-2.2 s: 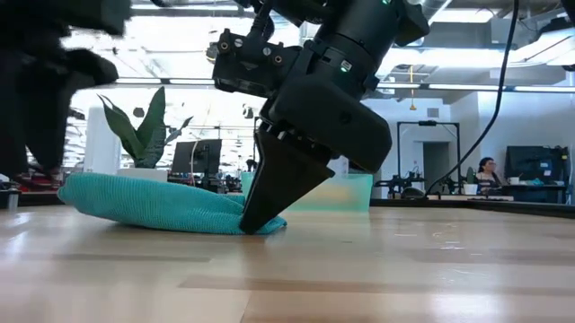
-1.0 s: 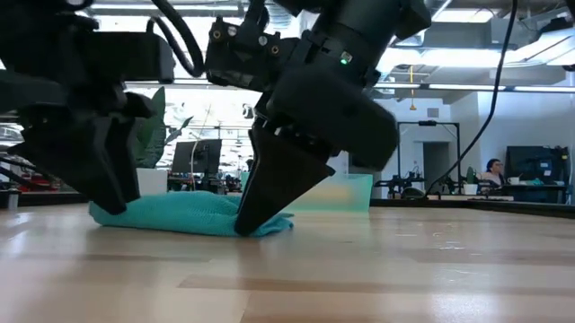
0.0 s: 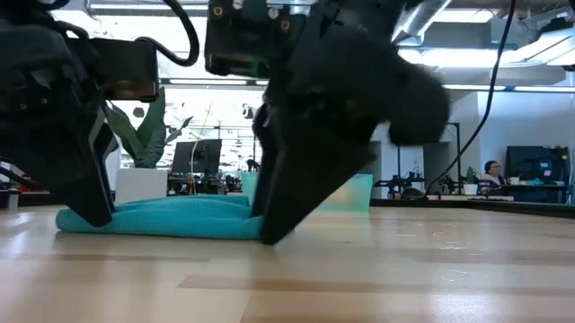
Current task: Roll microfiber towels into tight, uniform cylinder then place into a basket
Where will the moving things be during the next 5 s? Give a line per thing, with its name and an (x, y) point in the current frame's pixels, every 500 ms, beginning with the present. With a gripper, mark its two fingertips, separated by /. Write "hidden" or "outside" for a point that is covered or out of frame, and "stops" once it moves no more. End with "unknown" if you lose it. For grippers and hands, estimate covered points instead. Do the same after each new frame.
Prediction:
teal microfiber towel: (172, 218) (176, 214) (176, 214) (175, 214) (174, 215) (171, 217) (168, 216) (164, 215) (145, 214) (144, 218) (133, 218)
robot's left gripper: (90, 242)/(82, 246) (90, 243)/(82, 245) (92, 242)/(84, 244) (92, 242)/(86, 243) (93, 242)/(86, 243) (94, 241)/(88, 243) (96, 240)/(87, 243) (104, 230)/(91, 235) (89, 180)/(68, 186) (120, 159)/(107, 165) (102, 185)/(82, 193)
robot's right gripper: (267, 249)/(256, 230) (355, 167)/(337, 150) (418, 137)/(412, 124) (338, 129)/(341, 132) (256, 167)/(254, 159) (242, 242)/(245, 211) (243, 247)/(254, 230) (250, 241)/(251, 241) (242, 233)/(242, 233) (250, 227)/(250, 227) (251, 227)/(252, 228)

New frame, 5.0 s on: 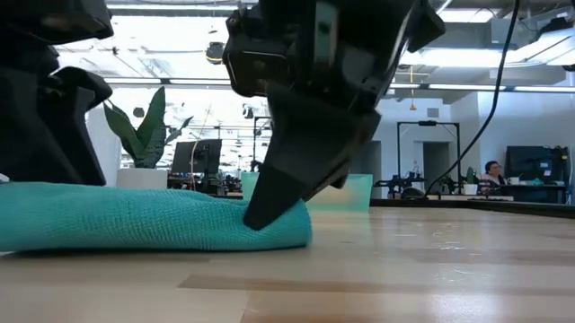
teal microfiber towel: (133, 218) (135, 208) (130, 199) (129, 197) (135, 198) (158, 205) (175, 214) (168, 222) (160, 229) (156, 232) (154, 231)
robot's left gripper: (102, 185)/(82, 193) (83, 191)/(54, 200) (35, 125)/outside (24, 124)/outside (38, 140)/outside (69, 208)/(37, 216) (70, 221)/(67, 222) outside outside outside outside
robot's right gripper: (251, 227)/(252, 228) (250, 189)/(250, 191) (230, 161)/(231, 164) (223, 159)/(225, 162) (223, 157)/(224, 159) (222, 154)/(224, 158) (255, 183)/(255, 184) (302, 203)/(301, 206) (273, 225)/(273, 232) (302, 140)/(295, 168) (217, 57)/(202, 75)

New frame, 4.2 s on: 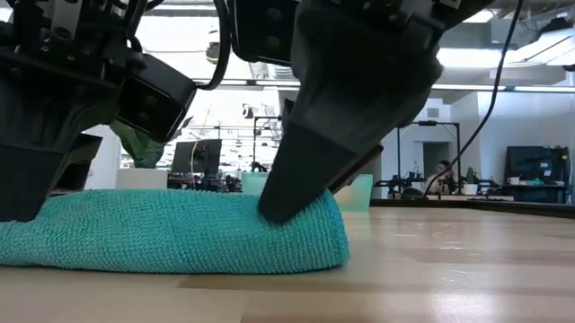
teal microfiber towel: (157, 232) (155, 231) (153, 230) (150, 230) (148, 231) (145, 230) (142, 225) (142, 222) (154, 227) stops
robot's left gripper: outside outside outside outside outside outside (52, 3)/outside (23, 141)/outside (92, 202)/(62, 199) (94, 217)/(80, 216) (75, 225)/(65, 226)
robot's right gripper: (277, 221)/(274, 236) (295, 55)/(277, 82) (201, 131)/(198, 133) (231, 228)/(227, 218) (244, 284)/(243, 273) (245, 283)/(244, 273) (245, 282)/(244, 273) (243, 282)/(242, 273) (244, 283)/(243, 274) (230, 278)/(233, 270) (215, 278)/(225, 261)

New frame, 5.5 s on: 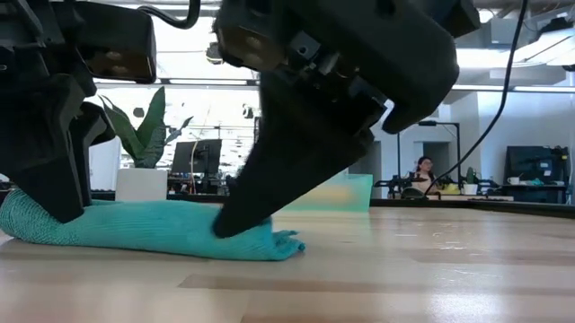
teal microfiber towel: (148, 229) (149, 214) (149, 203) (147, 211) (144, 217) stops
robot's right gripper: (225, 253)/(233, 242) (211, 132)/(209, 142) (234, 134)/(230, 138) (180, 63)/(186, 79) (222, 214)/(228, 210) (236, 251)/(240, 244) (320, 189)/(317, 185) (418, 131)/(415, 130) (366, 132)/(368, 142) (234, 117)/(246, 151) (213, 183)/(232, 205)

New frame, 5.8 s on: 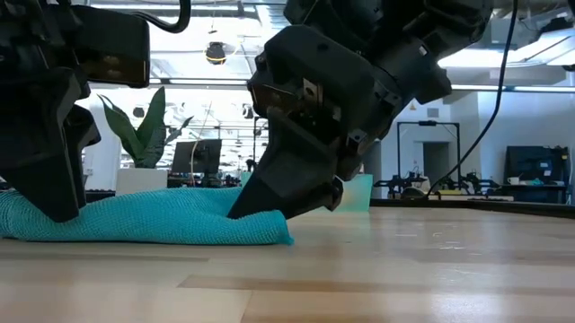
teal microfiber towel: (144, 217) (150, 218) (144, 212) (142, 210) (142, 210) (142, 210) (142, 210) (143, 212) (145, 212) (161, 210) (214, 177)
robot's left gripper: (81, 225)/(70, 223) (97, 220)/(87, 219) (108, 158)/(96, 149) (67, 110)/(57, 92) (10, 140)/outside (14, 134)/outside (62, 130)/(48, 85) (53, 203)/(44, 170) (70, 230)/(64, 205) (74, 216)/(73, 214) (169, 167)/(169, 166)
robot's right gripper: (235, 229)/(245, 239) (241, 236)/(242, 237) (247, 243)/(248, 243) (249, 244)/(249, 245) (249, 245)/(250, 245) (249, 245)/(250, 245) (249, 245)/(250, 245) (249, 245)/(250, 245) (249, 245)/(250, 245) (248, 244)/(249, 244) (282, 197)/(282, 197)

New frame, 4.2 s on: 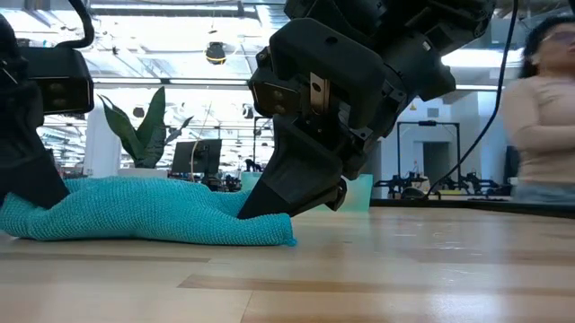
teal microfiber towel: (146, 212) (171, 208) (243, 157) (278, 141) (296, 149) (308, 165) (313, 175) (319, 186) (322, 192) stops
robot's left gripper: (72, 227)/(67, 208) (94, 207)/(94, 205) (198, 151)/(198, 150) (247, 131)/(247, 131) (268, 142)/(269, 142) (276, 155)/(277, 155) (269, 170)/(269, 170) (276, 164)/(276, 164) (258, 160)/(262, 164) (247, 118)/(250, 119) (225, 89)/(227, 85)
robot's right gripper: (249, 245)/(250, 245) (253, 228)/(253, 228) (287, 154)/(287, 154) (304, 142)/(304, 142) (316, 146)/(316, 146) (328, 155)/(328, 155) (331, 175)/(331, 175) (338, 178)/(338, 178) (343, 182)/(343, 181) (349, 179)/(351, 174) (361, 117)/(359, 122)

